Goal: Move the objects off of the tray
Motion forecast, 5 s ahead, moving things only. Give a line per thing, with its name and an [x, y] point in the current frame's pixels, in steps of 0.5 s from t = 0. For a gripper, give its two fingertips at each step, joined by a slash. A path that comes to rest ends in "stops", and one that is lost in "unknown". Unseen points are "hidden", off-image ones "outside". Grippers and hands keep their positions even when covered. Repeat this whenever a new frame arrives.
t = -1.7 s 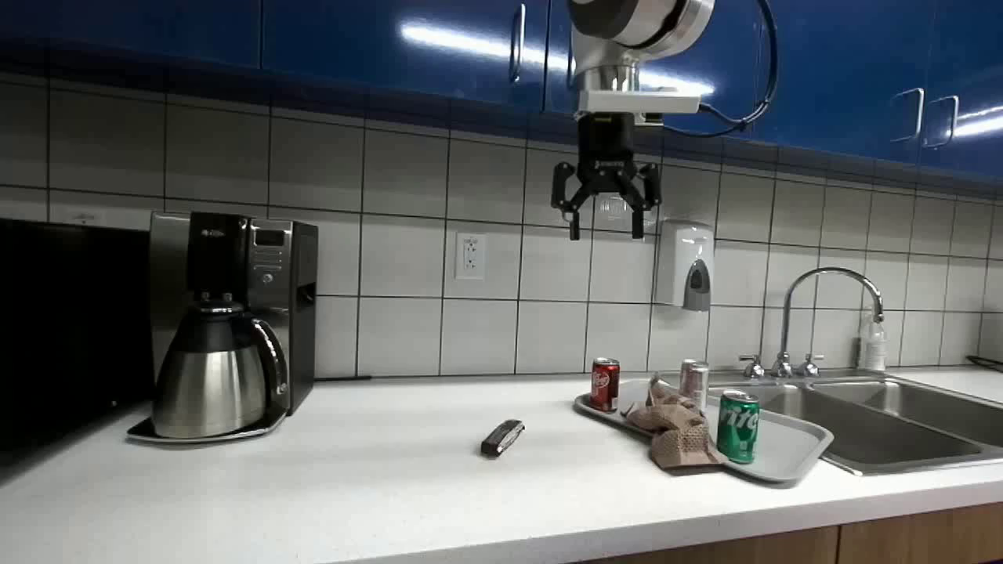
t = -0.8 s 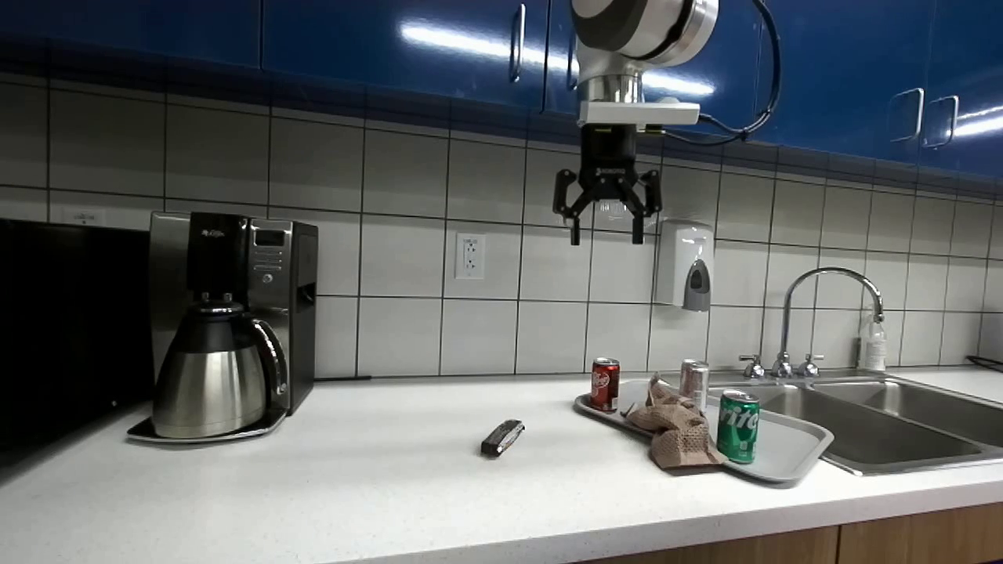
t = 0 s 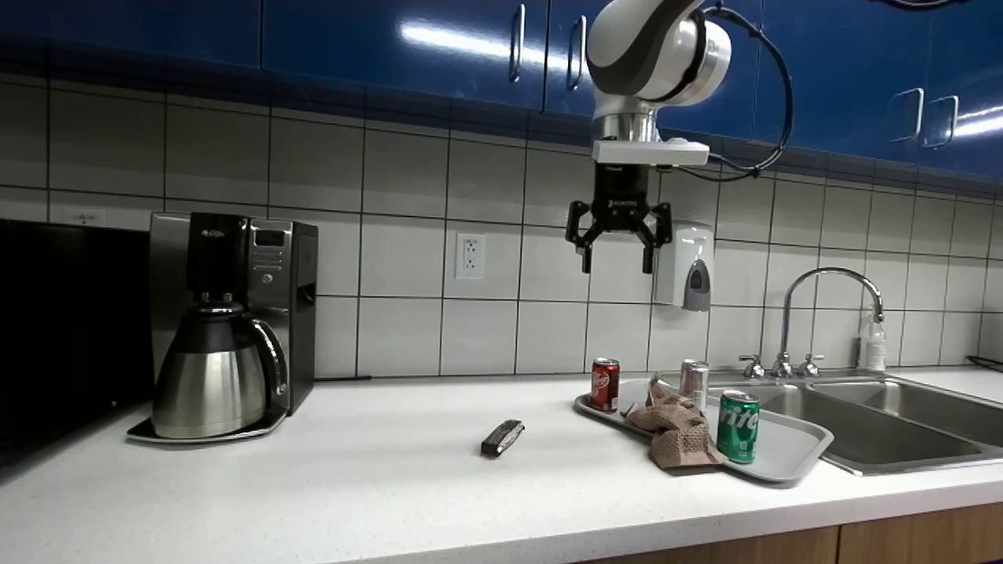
gripper: [644, 273]/[589, 273] [646, 294]/[593, 293] [646, 322]/[594, 318] [648, 344]/[597, 339] [643, 350]/[595, 345] [635, 358]/[590, 353] [630, 366]/[587, 362] [628, 373]/[586, 370] [626, 378]/[585, 375] [618, 381]/[591, 379] [617, 376]/[590, 374]

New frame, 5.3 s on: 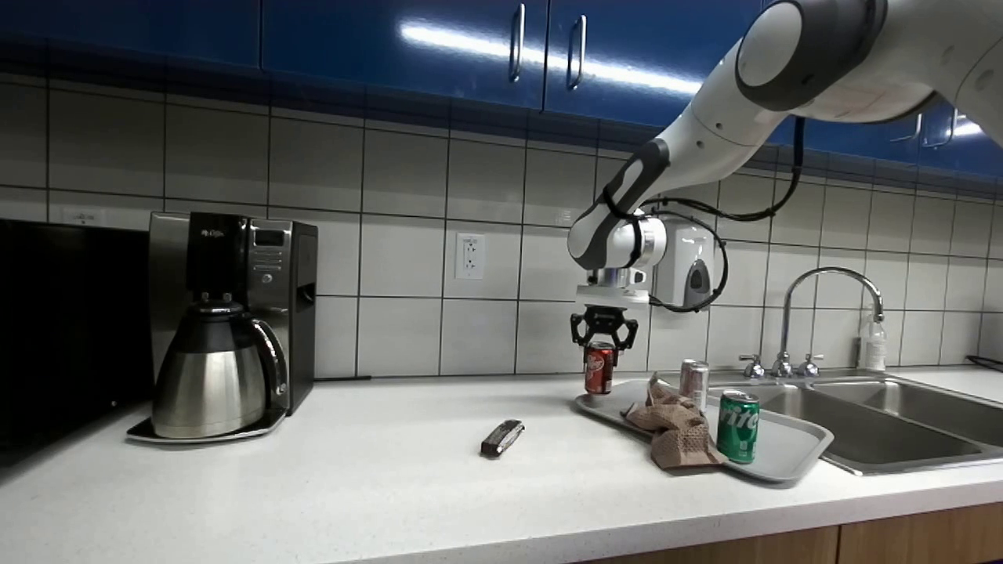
red Dr Pepper can: [599, 368] [585, 361] [569, 367] [566, 382] [570, 394] stops
gripper: [614, 364]/[587, 362] [601, 355]/[574, 352] [582, 359]/[555, 357] [581, 378]/[553, 378] [585, 387]/[556, 388] [593, 387]/[552, 387] [590, 367]/[547, 366] [599, 342]/[558, 340] [634, 335]/[593, 333] [677, 338]/[634, 335] [715, 342]/[670, 338]

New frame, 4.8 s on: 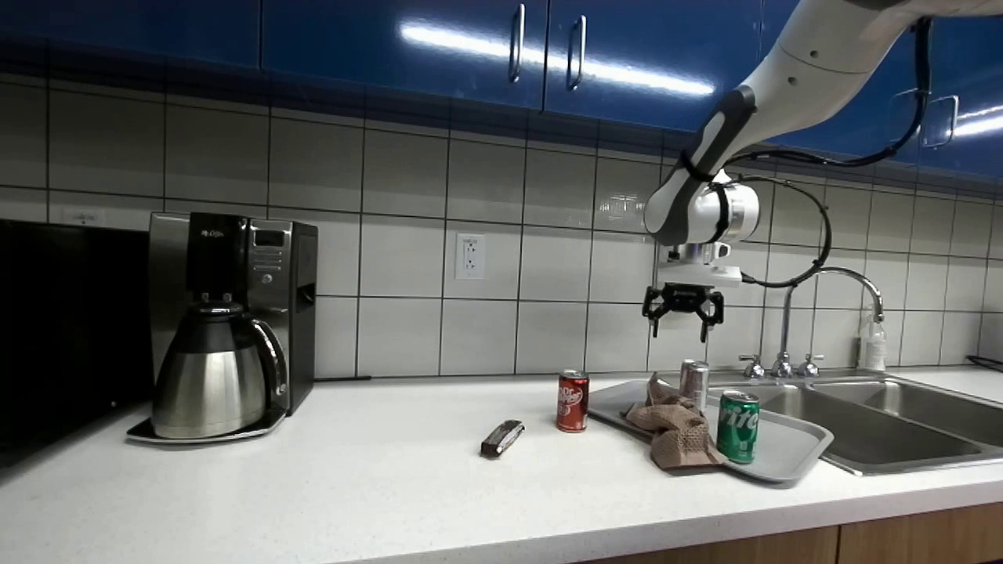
silver soda can: [693, 385] [693, 385] [693, 385] [693, 385] [693, 385] [693, 385] [690, 385] [686, 385] [675, 378] [664, 368] [642, 359]
gripper: [701, 340]/[657, 337] [731, 345]/[685, 341] [737, 351]/[691, 347] [733, 364]/[688, 361] [718, 370]/[675, 367] [709, 374]/[667, 371] [707, 378]/[668, 375] [701, 380]/[673, 378] [699, 377]/[672, 374] [683, 364]/[656, 361] [657, 355]/[630, 353]

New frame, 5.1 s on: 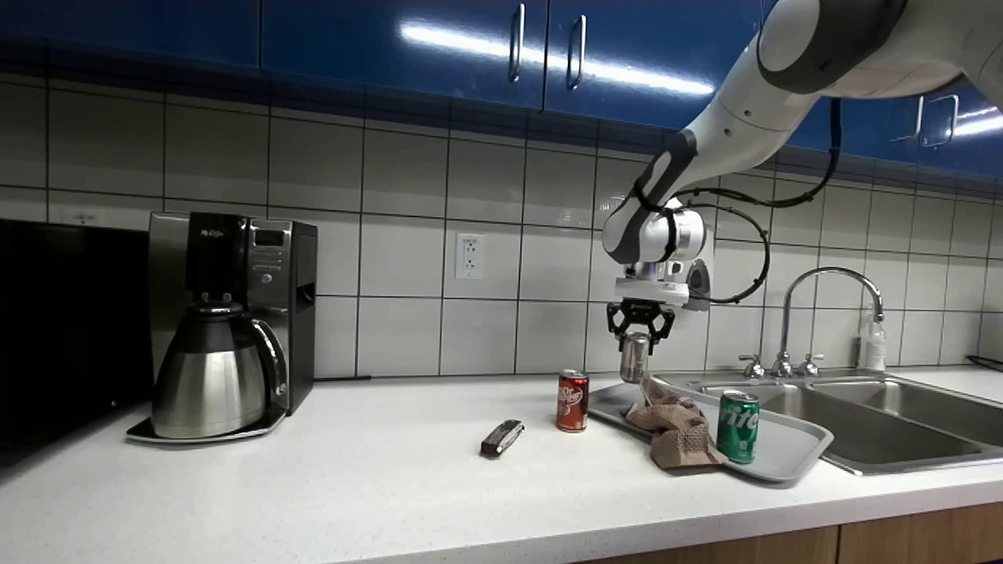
silver soda can: [635, 357] [607, 351] [581, 349] [573, 358] [568, 363] [563, 368] [559, 373] stops
gripper: [649, 353]/[623, 351] [621, 347]/[595, 344] [597, 345]/[571, 342] [586, 353]/[560, 351] [580, 357]/[555, 357] [573, 364]/[549, 363] [572, 364]/[547, 364] [578, 357]/[541, 357] [576, 352]/[539, 352] [581, 334]/[545, 333] [600, 333]/[562, 331]

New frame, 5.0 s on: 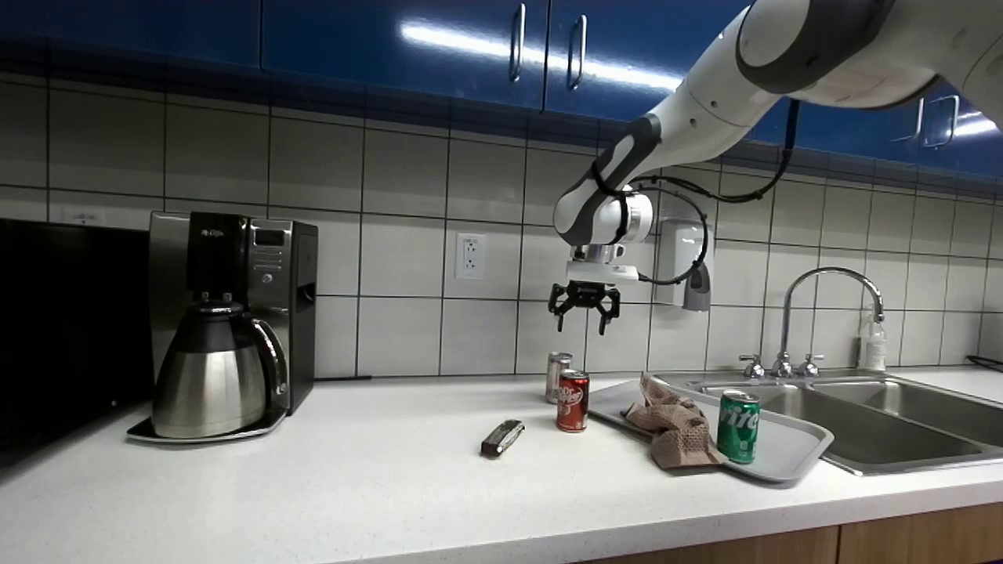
gripper: [600, 333]/[562, 331] [625, 335]/[585, 332] [659, 335]/[615, 332] [690, 336]/[643, 332] [729, 345]/[678, 343] [765, 358]/[710, 357] [783, 373]/[725, 371] [785, 385]/[727, 383] [785, 400]/[727, 399] [777, 405]/[720, 405] [767, 409]/[711, 408]

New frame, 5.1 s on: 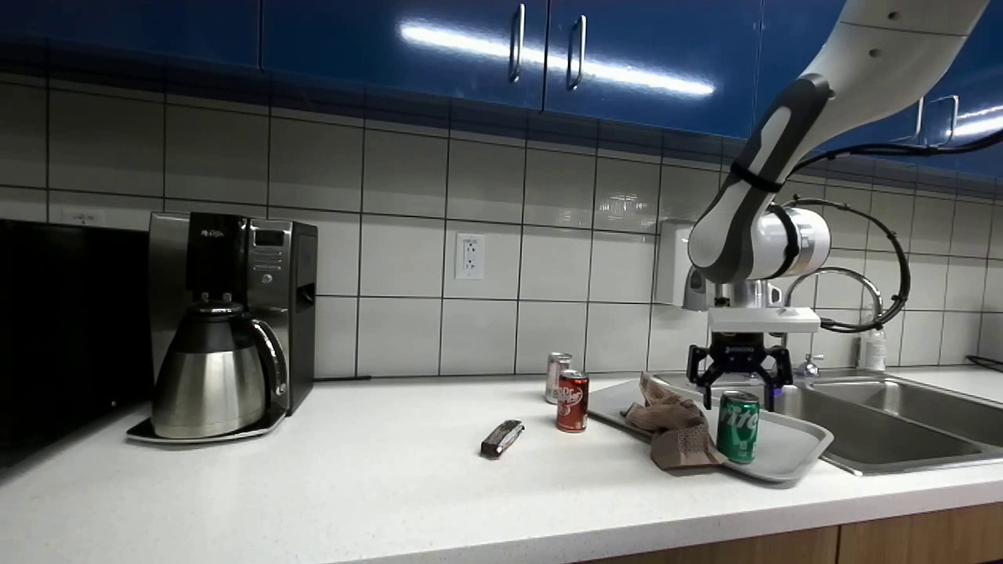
green Sprite can: [737, 428] [734, 423] [730, 415] [724, 406] [700, 383] [671, 366] [648, 364] [626, 374] [620, 388] [621, 405] [622, 421]
gripper: [766, 409]/[711, 408] [761, 413]/[715, 413] [757, 414]/[719, 414] [745, 397]/[709, 396] [720, 375]/[685, 373] [690, 357]/[657, 355] [662, 353]/[630, 351] [640, 362]/[608, 360] [632, 382]/[601, 382] [633, 401]/[602, 403] [637, 409]/[606, 413]

